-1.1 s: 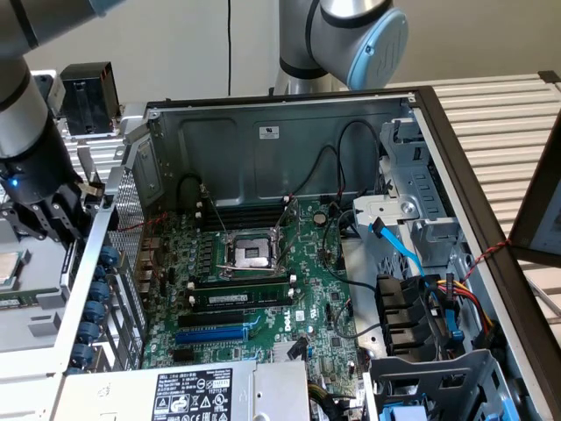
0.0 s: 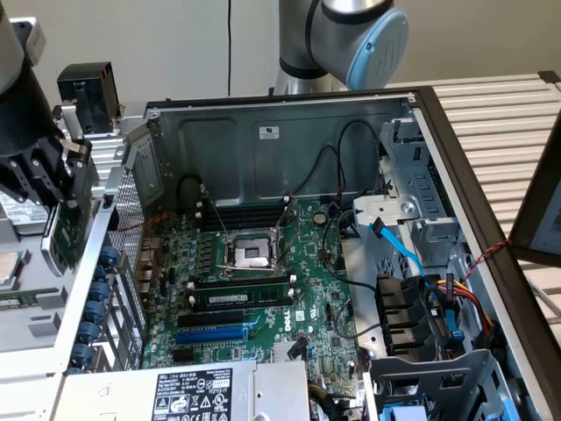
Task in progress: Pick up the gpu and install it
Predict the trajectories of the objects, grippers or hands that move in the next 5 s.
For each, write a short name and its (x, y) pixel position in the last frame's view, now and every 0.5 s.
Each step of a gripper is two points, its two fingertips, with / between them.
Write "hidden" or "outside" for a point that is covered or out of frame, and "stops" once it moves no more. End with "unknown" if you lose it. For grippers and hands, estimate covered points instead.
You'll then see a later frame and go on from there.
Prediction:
graphics card: (70, 218) (66, 200) (63, 182) (59, 164) (55, 146) (60, 127) (60, 115) (59, 107) (70, 110) (82, 112) (98, 118)
gripper: (57, 245)/(41, 246) (49, 227)/(32, 228) (41, 209)/(24, 210) (36, 190)/(19, 191) (42, 169)/(24, 170) (48, 147)/(30, 148) (49, 129)/(30, 130) (45, 123)/(25, 123) (55, 120)/(34, 120) (74, 122)/(53, 123) (96, 124)/(75, 125)

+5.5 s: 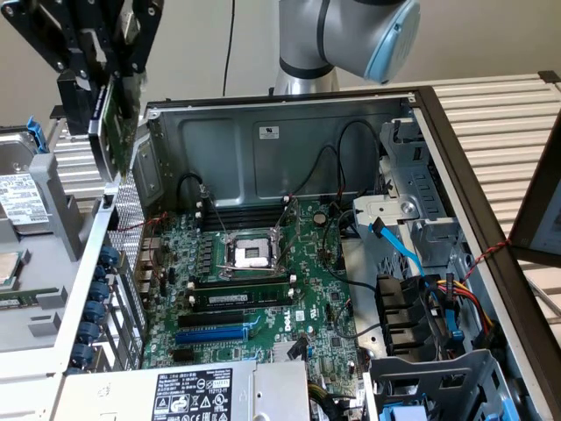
graphics card: (117, 123) (138, 129) (160, 132) (183, 132) (205, 132) (228, 132) (231, 132) stops
gripper: (119, 125)/(98, 126) (144, 126)/(123, 126) (169, 130)/(147, 131) (197, 134)/(175, 134) (226, 136)/(204, 137) (252, 138)/(231, 139) (258, 138)/(236, 138) stops

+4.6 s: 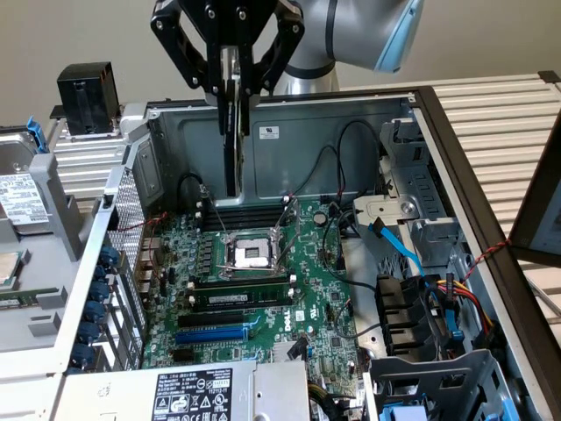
graphics card: (234, 131) (233, 131) (233, 132) (232, 133) (231, 134) (228, 135) (225, 136) (222, 138) (220, 139) (218, 142) (216, 145)
gripper: (261, 137)/(240, 137) (260, 137)/(238, 138) (258, 138)/(236, 139) (256, 139)/(234, 141) (254, 139)/(233, 143) (253, 141)/(232, 145) (251, 143)/(231, 148) (249, 147)/(230, 152) (247, 151)/(229, 157) (246, 155)/(229, 163) (244, 160)/(229, 167)

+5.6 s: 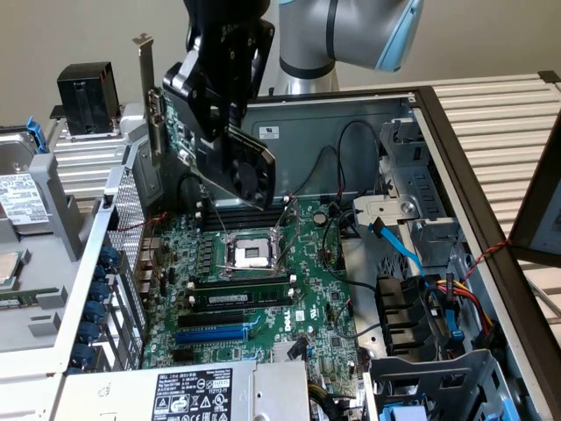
graphics card: (214, 148) (212, 153) (212, 157) (211, 160) (211, 164) (212, 168) (214, 172) (215, 175) (215, 178) (212, 182) (209, 189)
gripper: (243, 165)/(229, 173) (242, 170)/(230, 179) (242, 172)/(231, 182) (242, 174)/(233, 184) (243, 175)/(235, 185) (250, 176)/(243, 186) (251, 181)/(246, 192) (253, 186)/(249, 197) (252, 188)/(249, 199) (250, 191)/(247, 202) (242, 197)/(239, 208)

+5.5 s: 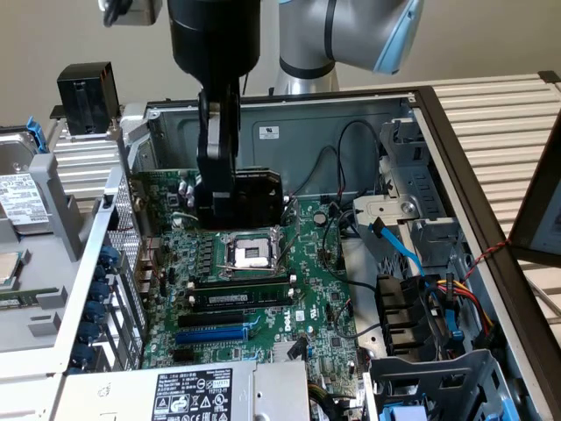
graphics card: (206, 198) (207, 211) (209, 223) (209, 233) (210, 242) (209, 245) (208, 251) (208, 258) (207, 265) (206, 271) (204, 278)
gripper: (241, 208)/(238, 220) (242, 221)/(239, 232) (243, 232)/(241, 244) (244, 243)/(242, 255) (246, 252)/(244, 265) (245, 255)/(243, 267) (244, 261)/(243, 274) (245, 270)/(243, 282) (243, 275)/(241, 288) (243, 283)/(241, 296) (243, 290)/(241, 304)

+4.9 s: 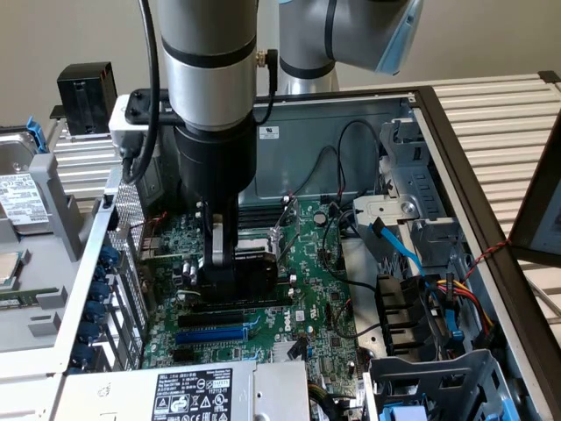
graphics card: (205, 276) (202, 283) (202, 288) (202, 290) stops
gripper: (243, 289)/(241, 302) (238, 296)/(236, 309) (239, 303)/(237, 316) stops

